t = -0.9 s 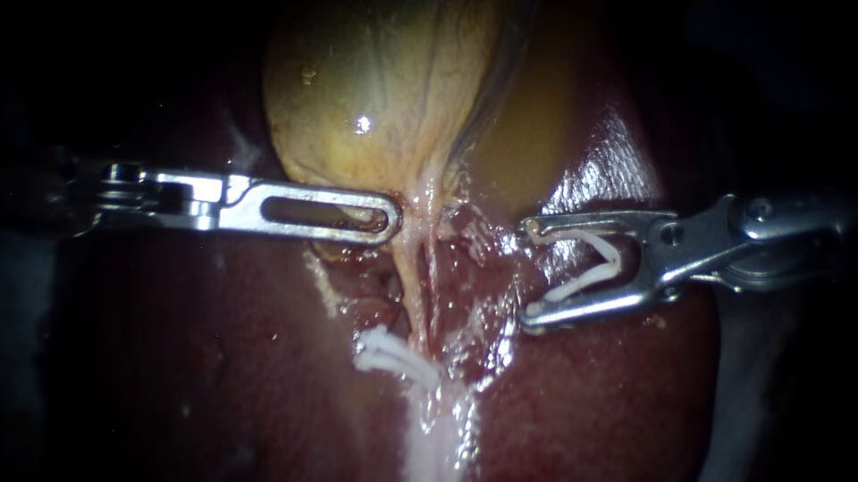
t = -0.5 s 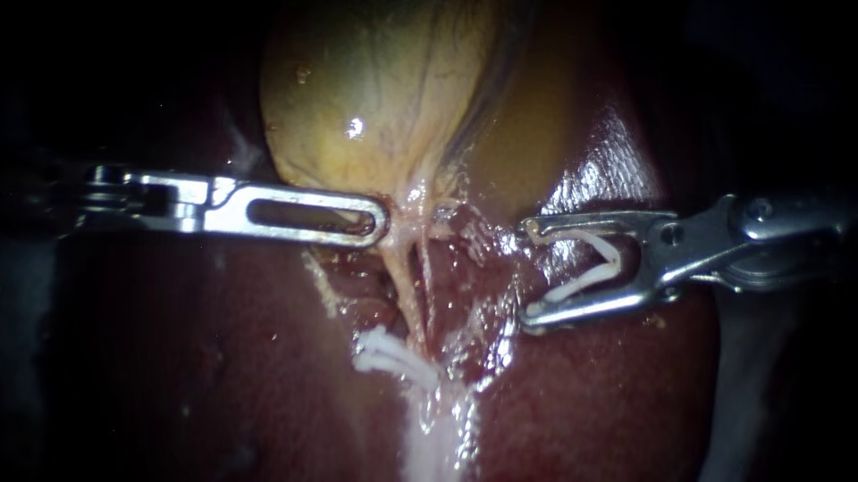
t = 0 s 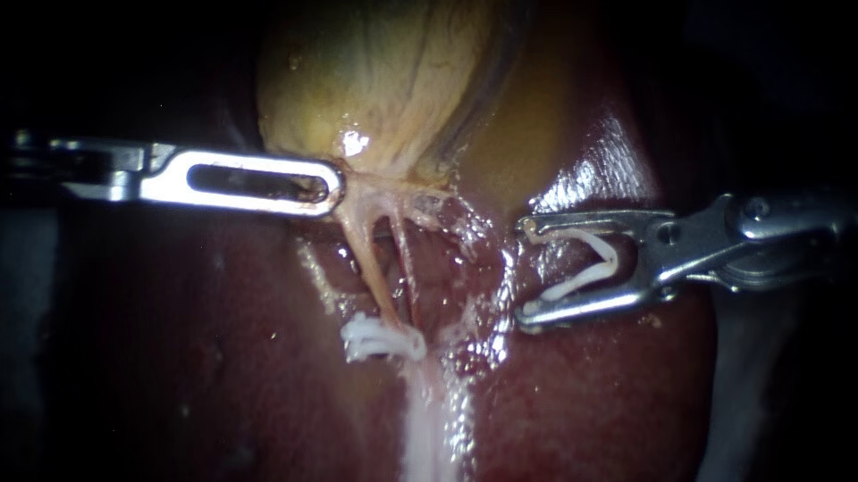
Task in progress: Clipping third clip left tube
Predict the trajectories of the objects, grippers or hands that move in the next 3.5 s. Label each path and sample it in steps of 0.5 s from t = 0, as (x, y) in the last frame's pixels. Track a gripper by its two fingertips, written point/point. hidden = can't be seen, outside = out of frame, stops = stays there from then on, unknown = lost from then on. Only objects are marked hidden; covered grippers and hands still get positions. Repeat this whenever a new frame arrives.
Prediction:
white surgical clip: (576, 265) (558, 265) (472, 276) (422, 286) (390, 295) (362, 297) (362, 274) (359, 253)
right gripper: (519, 226)/(517, 320) (501, 225)/(497, 317) (423, 239)/(409, 327) (386, 250)/(361, 335) (370, 260)/(334, 343) (328, 269)/(304, 345) (323, 249)/(304, 317) (322, 233)/(298, 292)

